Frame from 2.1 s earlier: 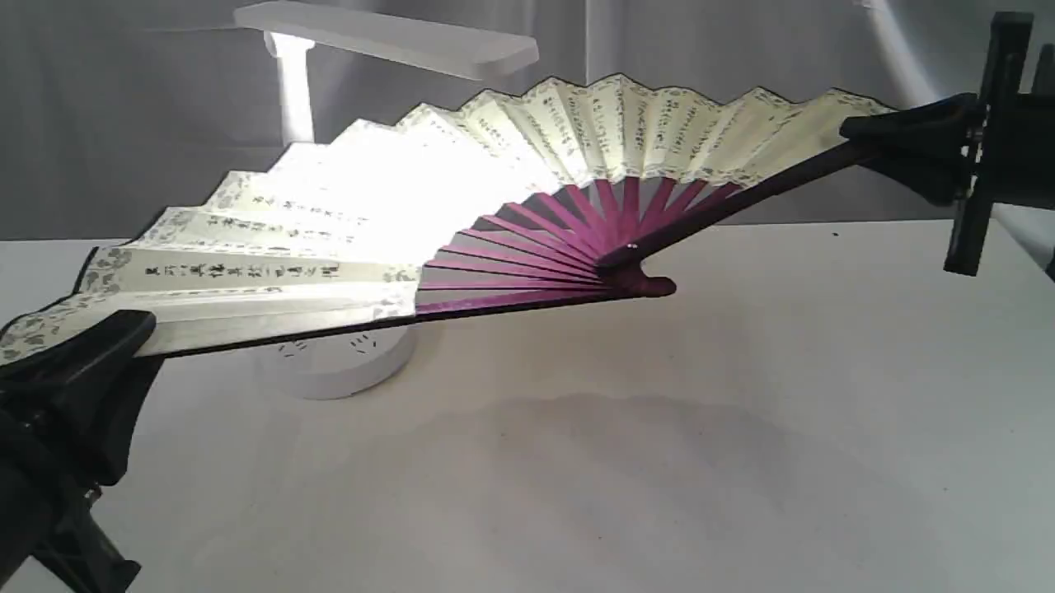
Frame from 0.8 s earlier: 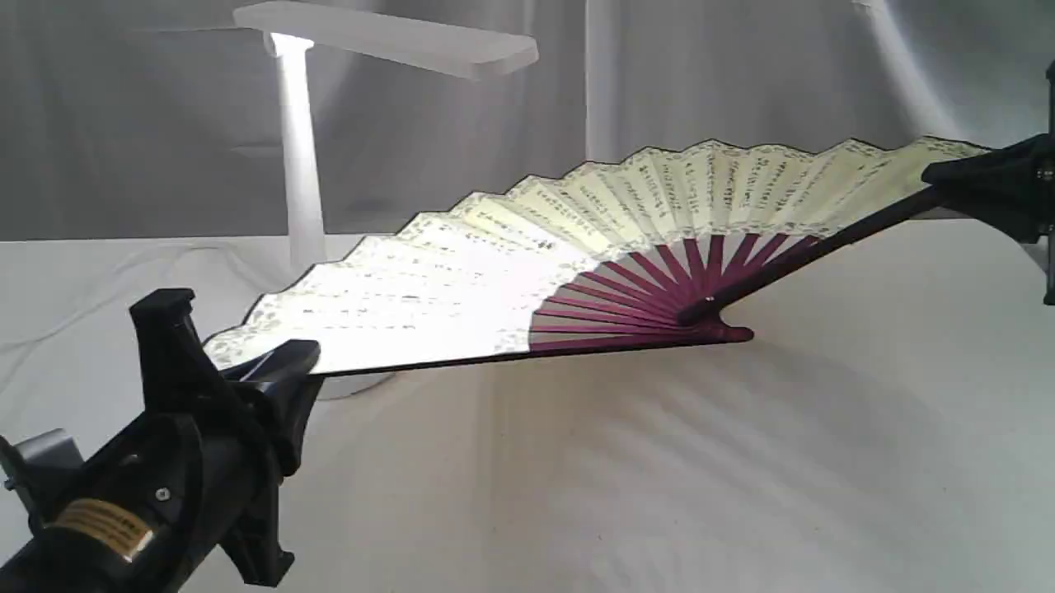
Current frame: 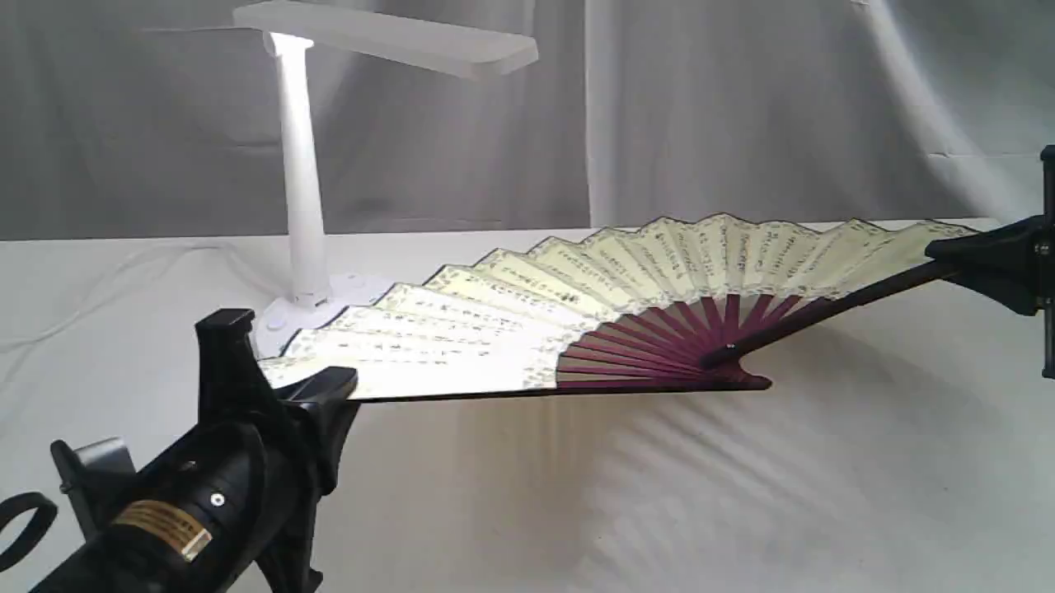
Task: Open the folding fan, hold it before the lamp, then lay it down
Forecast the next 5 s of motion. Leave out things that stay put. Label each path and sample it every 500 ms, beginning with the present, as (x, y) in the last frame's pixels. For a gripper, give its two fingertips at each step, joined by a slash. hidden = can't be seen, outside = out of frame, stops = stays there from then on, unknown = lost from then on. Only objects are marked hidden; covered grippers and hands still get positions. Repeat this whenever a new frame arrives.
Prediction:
paper folding fan: (633, 311) (666, 344) (675, 365) (676, 370) (676, 372) (682, 400) (682, 390) stops
robot's left gripper: (350, 388)/(349, 384) (392, 410)/(392, 407) (406, 439)/(406, 435) (407, 446)/(402, 420) (407, 447)/(402, 419) (410, 512)/(405, 433) (382, 488)/(388, 413) (358, 464)/(378, 397) (372, 478)/(397, 412) (381, 473)/(405, 429) (280, 438)/(293, 429)
robot's right gripper: (927, 257)/(928, 268) (953, 294)/(955, 304) (944, 339)/(946, 349) (942, 346)/(944, 356) (942, 347)/(944, 357) (943, 357)/(946, 367) (940, 357)/(956, 400) (939, 350)/(957, 401) (977, 356)/(1010, 405) (936, 307)/(969, 344) (888, 335)/(928, 358)

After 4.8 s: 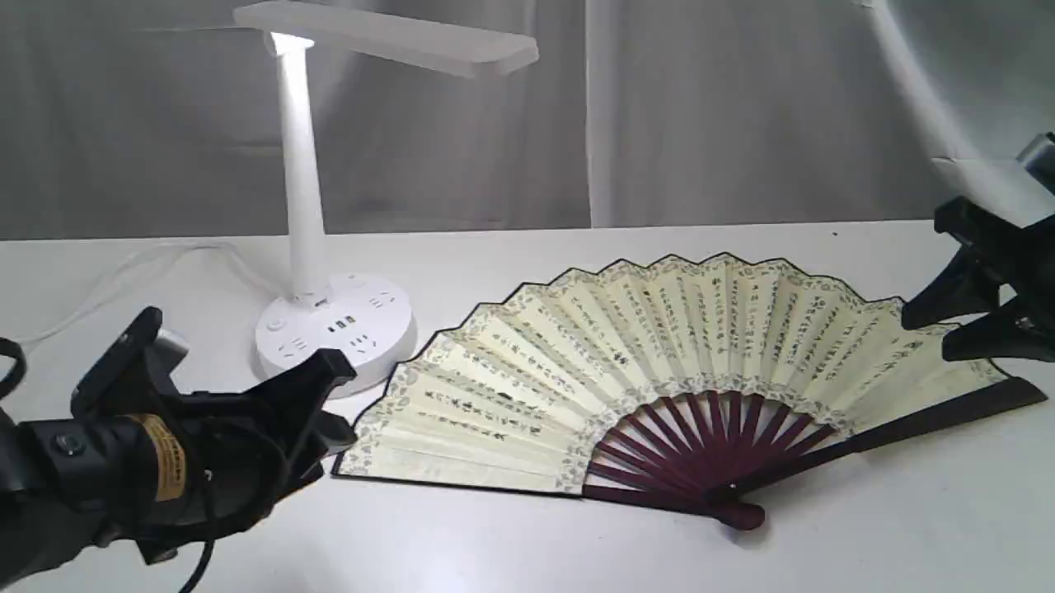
robot's left gripper: (324, 463)/(356, 430) (169, 428)/(171, 428) outside outside outside outside (16, 448)/(16, 448) (24, 437)/(25, 437) outside outside outside
robot's right gripper: (902, 319)/(942, 349) (877, 350)/(919, 364) (896, 371)/(939, 380) (951, 396)/(980, 399) (962, 369)/(976, 368) (1004, 374)/(1014, 373) (1008, 416)/(1008, 416) (1045, 427)/(1045, 427) outside outside outside

